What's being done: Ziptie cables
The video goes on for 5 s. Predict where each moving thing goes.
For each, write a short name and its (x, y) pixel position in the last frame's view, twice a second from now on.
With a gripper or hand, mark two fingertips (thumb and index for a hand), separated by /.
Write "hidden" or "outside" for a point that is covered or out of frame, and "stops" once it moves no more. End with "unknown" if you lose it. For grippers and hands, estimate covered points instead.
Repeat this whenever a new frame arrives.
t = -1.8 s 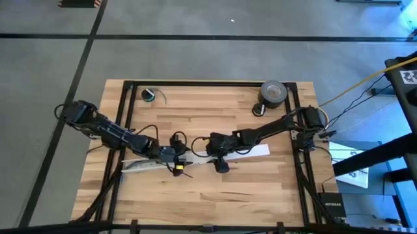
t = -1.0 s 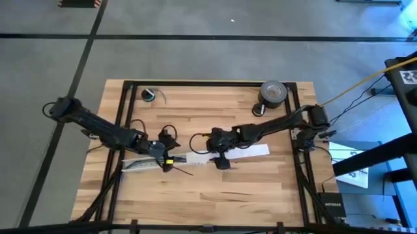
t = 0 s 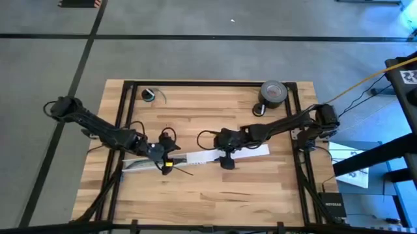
left gripper: (184, 161)/(181, 148) (184, 161)/(180, 149) (183, 162)/(179, 150) (182, 161)/(180, 148) (183, 162)/(181, 148) (185, 167)/(182, 155) (186, 167)/(184, 159) stops
right gripper: (214, 160)/(214, 146) (212, 158)/(211, 144) (209, 156)/(208, 141) (208, 155)/(207, 139) (209, 156)/(208, 141) (209, 158)/(207, 143) (208, 160)/(207, 144) (206, 161)/(205, 146) (203, 164)/(201, 149) stops

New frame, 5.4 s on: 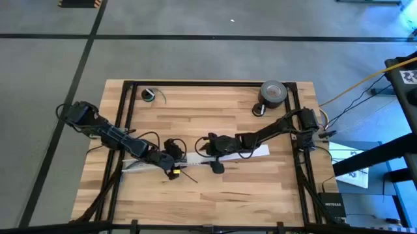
left gripper: (187, 166)/(186, 161) (187, 166)/(186, 161) (186, 166)/(185, 161) (184, 166)/(183, 162) (184, 166)/(183, 162) (184, 166)/(183, 162) (185, 166)/(184, 161) (185, 166)/(184, 161) (182, 163)/(180, 153) (178, 166)/(176, 153) (180, 166)/(179, 154)
right gripper: (201, 163)/(199, 150) (201, 162)/(199, 151) (199, 162)/(197, 151) (194, 164)/(193, 153) stops

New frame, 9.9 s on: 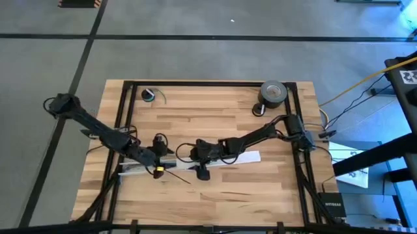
black zip tie: (174, 174) (174, 174) (174, 174) (175, 177) (175, 180) (173, 183) (171, 186) stops
left gripper: (177, 165)/(175, 153) (174, 161)/(175, 148) (167, 171)/(167, 159) (172, 171)/(172, 163) (175, 172)/(175, 165) (175, 172)/(175, 165) (175, 172)/(175, 166) (175, 172)/(175, 166) (176, 172)/(175, 166) stops

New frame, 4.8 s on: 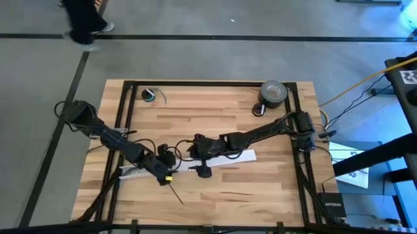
black zip tie: (172, 189) (175, 183) (176, 183) (176, 183) (177, 183) (176, 183) (177, 182) (178, 181) (177, 180) (175, 180) (174, 184)
right gripper: (188, 168)/(186, 151) (188, 168)/(186, 151) (187, 170)/(185, 154) (186, 173)/(184, 157) (186, 175)/(184, 159) (185, 175)/(183, 159) (185, 175)/(183, 159) (185, 174)/(183, 158) (185, 174)/(184, 158) (186, 171)/(184, 154) (189, 167)/(187, 151)
hand on the left: outside outside outside outside outside (177, 10)/(175, 16) (186, 6)/(184, 10) (194, 2)/(191, 5) outside outside outside
hand on the right: outside outside outside outside outside outside outside (267, 42)/(269, 46) (252, 47)/(254, 51) (255, 30)/(258, 34) (262, 24)/(265, 28)

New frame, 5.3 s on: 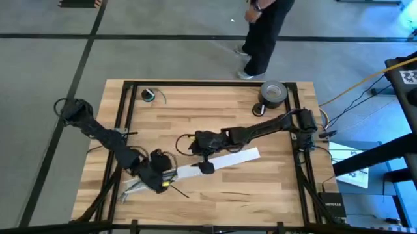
black zip tie: (173, 186) (176, 191) (181, 187) (182, 186) (181, 186) (180, 188) (180, 188) (180, 187) (179, 187) (175, 190) (172, 195)
right gripper: (191, 166)/(189, 150) (189, 179)/(186, 162) (189, 176)/(187, 160) (190, 178)/(188, 161) (190, 181)/(188, 164) (191, 181)/(188, 164) (190, 180)/(188, 164) (189, 179)/(188, 163) (188, 176)/(186, 164) (182, 178)/(181, 167) (179, 180)/(178, 168)
hand on the right: (246, 18)/(248, 22) (244, 29)/(246, 33) (247, 22)/(250, 26) (252, 31)/(255, 35) (254, 29)/(257, 32) (284, 30)/(288, 33) (334, 23)/(339, 26) outside outside outside outside

